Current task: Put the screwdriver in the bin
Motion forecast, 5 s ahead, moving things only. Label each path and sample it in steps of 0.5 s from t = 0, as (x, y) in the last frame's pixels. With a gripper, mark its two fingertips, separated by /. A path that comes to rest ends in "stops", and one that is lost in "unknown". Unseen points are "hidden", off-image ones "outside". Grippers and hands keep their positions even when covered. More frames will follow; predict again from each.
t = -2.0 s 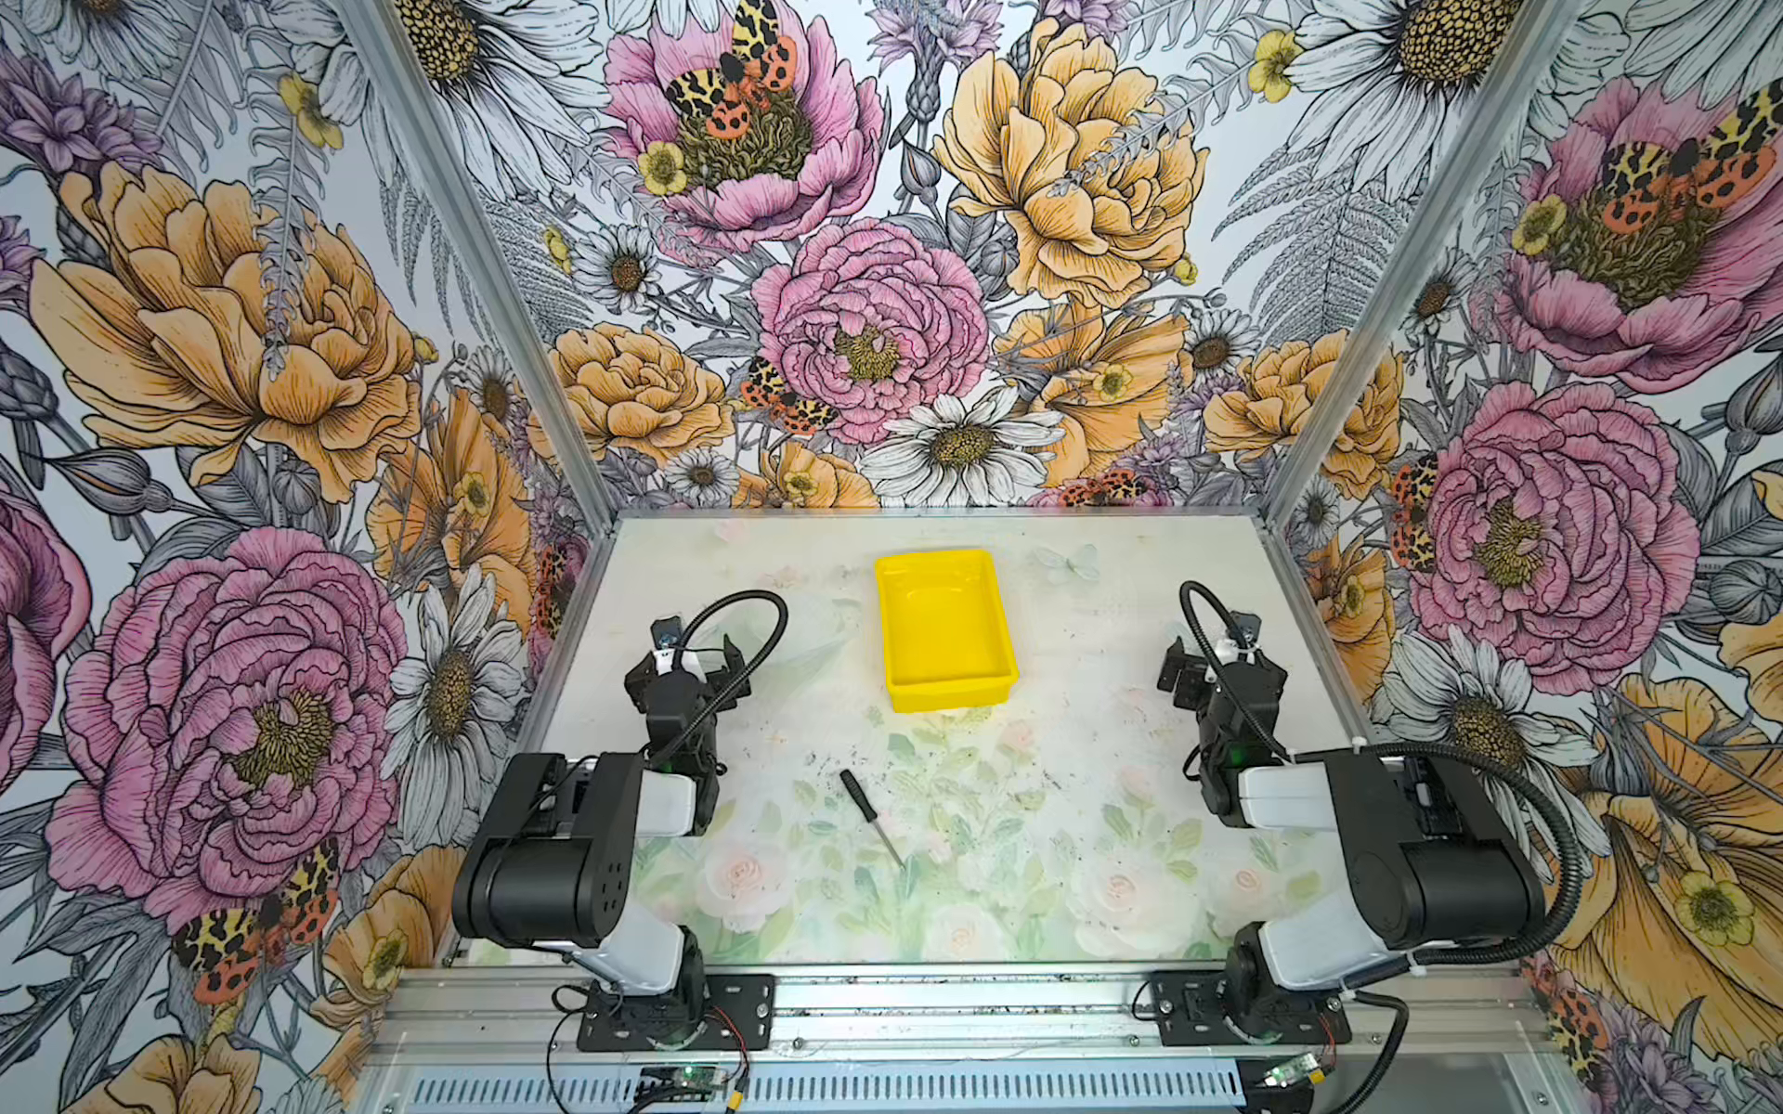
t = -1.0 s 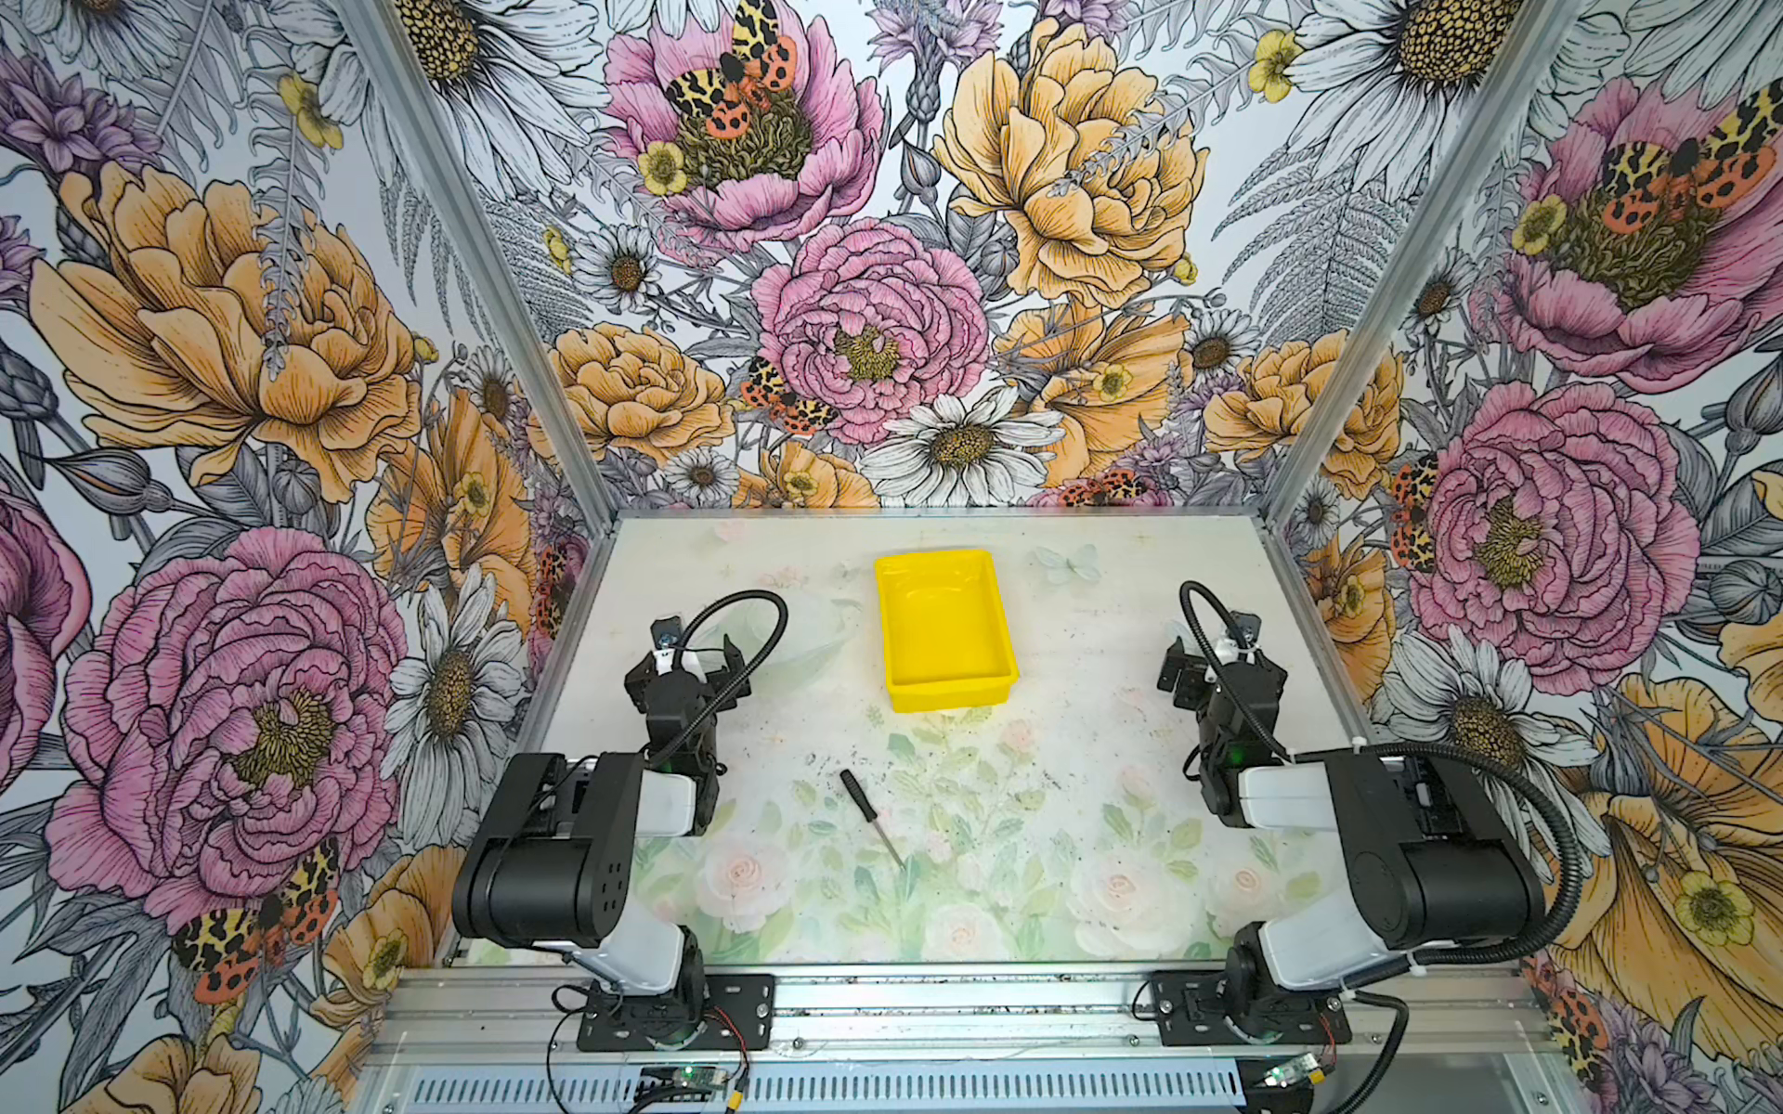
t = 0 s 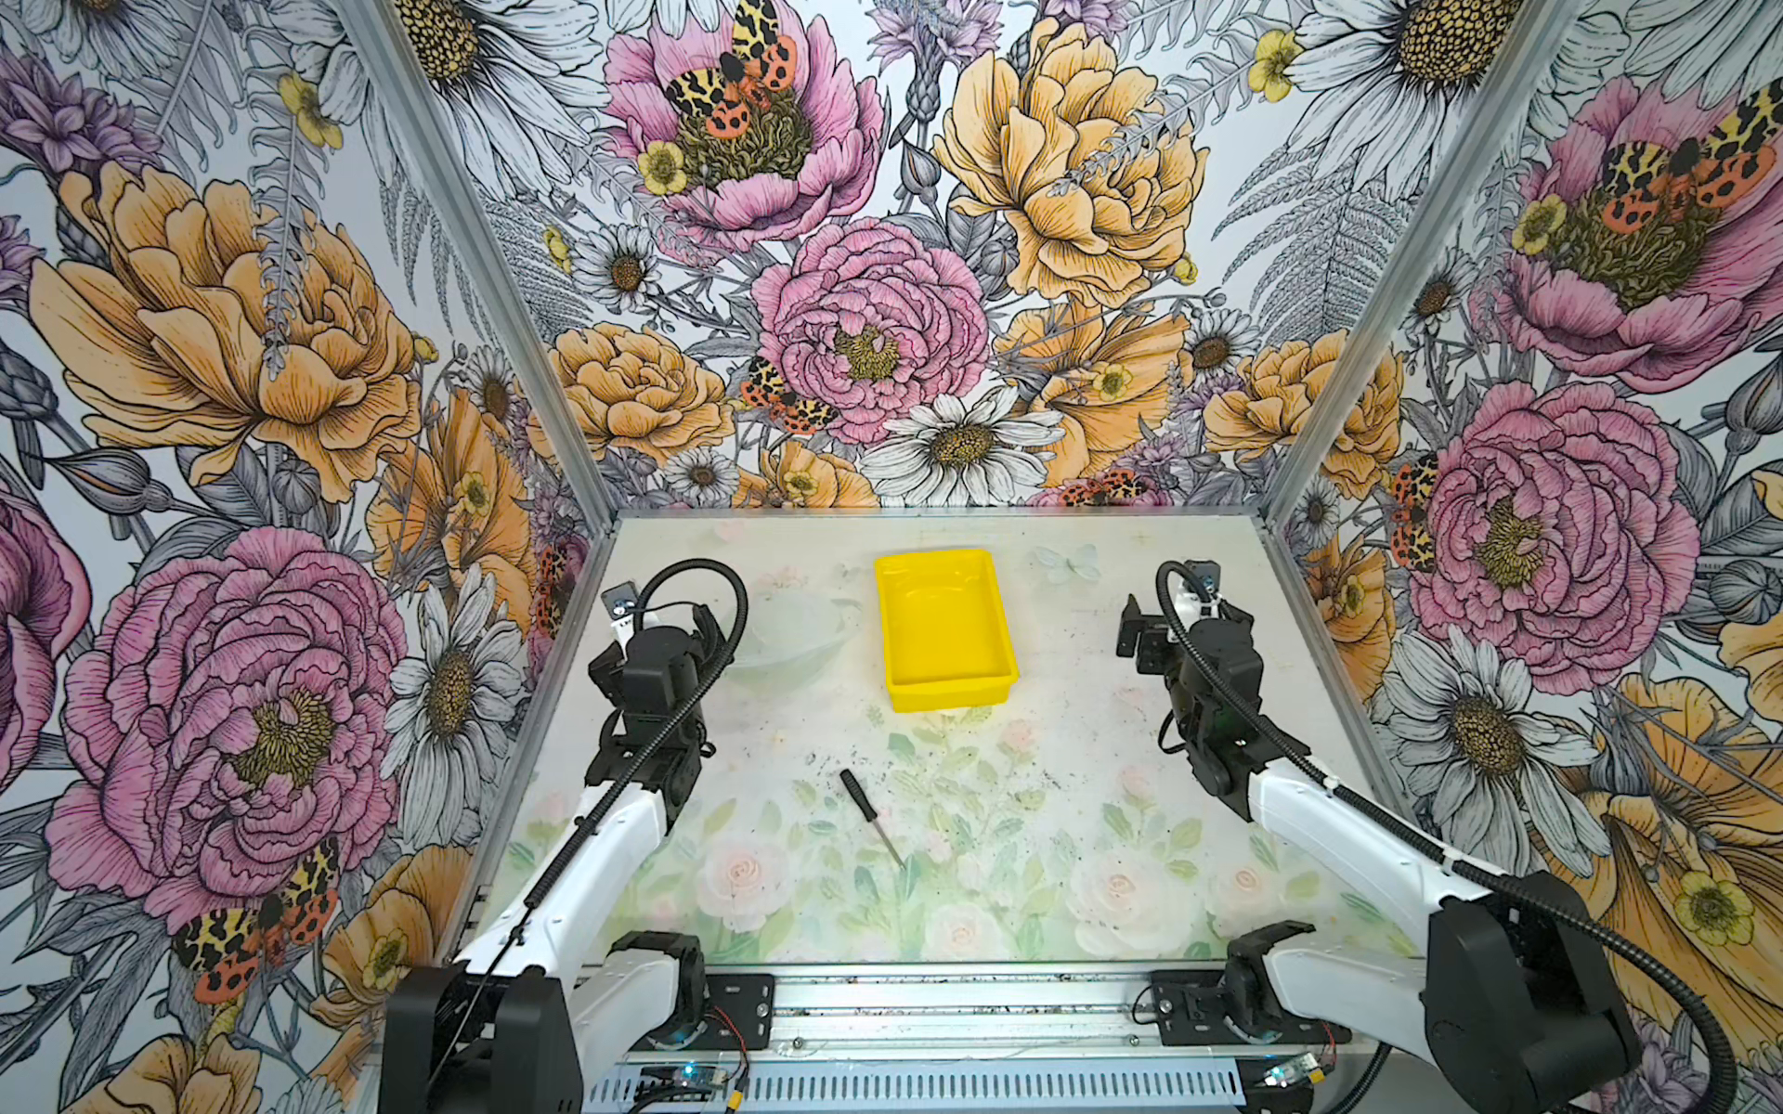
black-handled screwdriver: (869, 813) (869, 813) (869, 813) (869, 813) (869, 813) (871, 813) (876, 813) (888, 783) (905, 633) (936, 618) (936, 638)
left gripper: (627, 624)/(702, 610) (719, 664)/(784, 670) (799, 735)/(857, 760) (850, 770)/(902, 792) (847, 784)/(898, 798) (855, 790)/(889, 797) (862, 793)/(882, 795) (874, 761)/(890, 761) (894, 613)/(911, 613) (925, 602)/(942, 602) (925, 618)/(942, 618)
right gripper: (1131, 596)/(1206, 599) (997, 633)/(1058, 617) (963, 683)/(1025, 655) (995, 724)/(1060, 696) (999, 742)/(1065, 714) (1002, 746)/(1069, 719) (1007, 746)/(1073, 719) (1019, 734)/(1085, 709) (1022, 721)/(1089, 699) (1031, 710)/(1098, 688) (1034, 705)/(1100, 685)

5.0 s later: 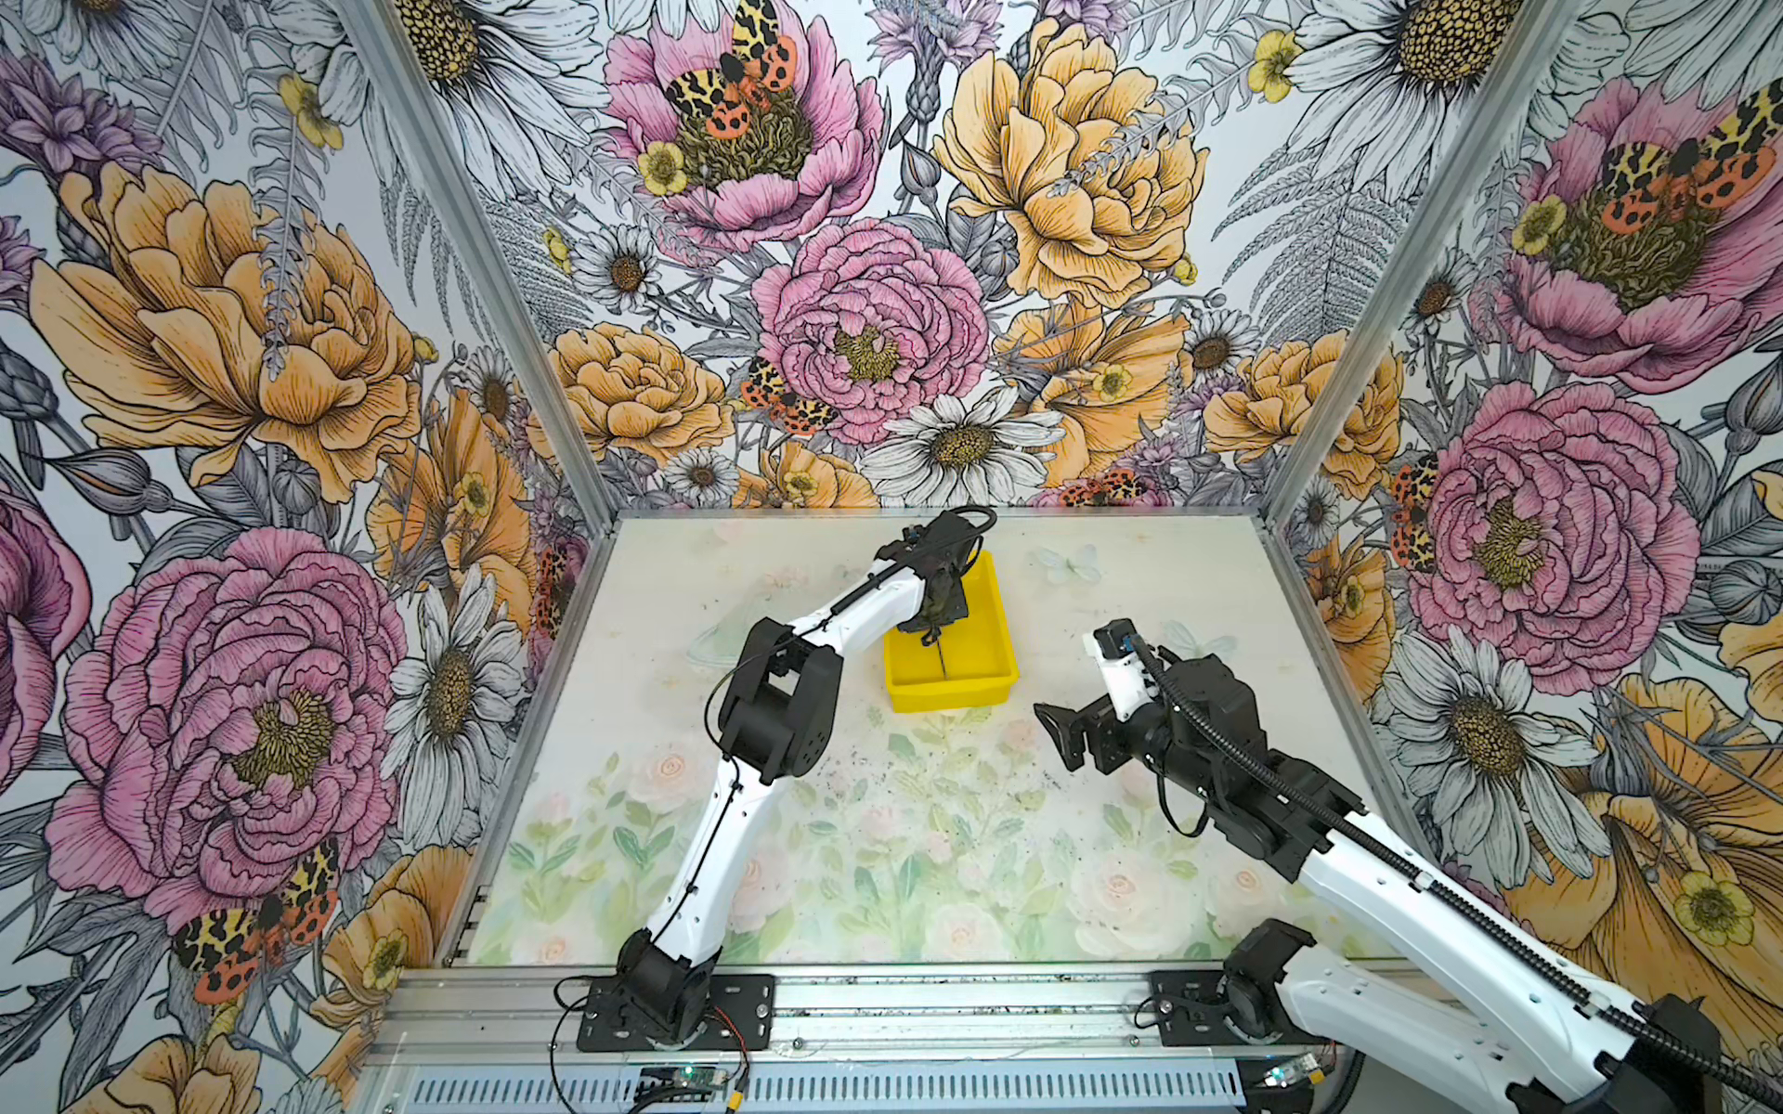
left gripper: (925, 618)/(942, 618) (921, 618)/(945, 618) (914, 618)/(955, 618) (911, 607)/(967, 610) (894, 629)/(956, 638) (811, 660)/(875, 674) (683, 648)/(752, 652) (666, 658)/(731, 652) (658, 645)/(724, 639) stops
right gripper: (1034, 705)/(1100, 685) (1037, 701)/(1104, 683) (1044, 697)/(1109, 680) (1045, 696)/(1109, 680) (1059, 685)/(1125, 671) (1109, 668)/(1176, 666) (1166, 688)/(1233, 691) (1179, 690)/(1246, 693) (1184, 678)/(1251, 681) (1175, 662)/(1242, 665) (1171, 662)/(1238, 665)

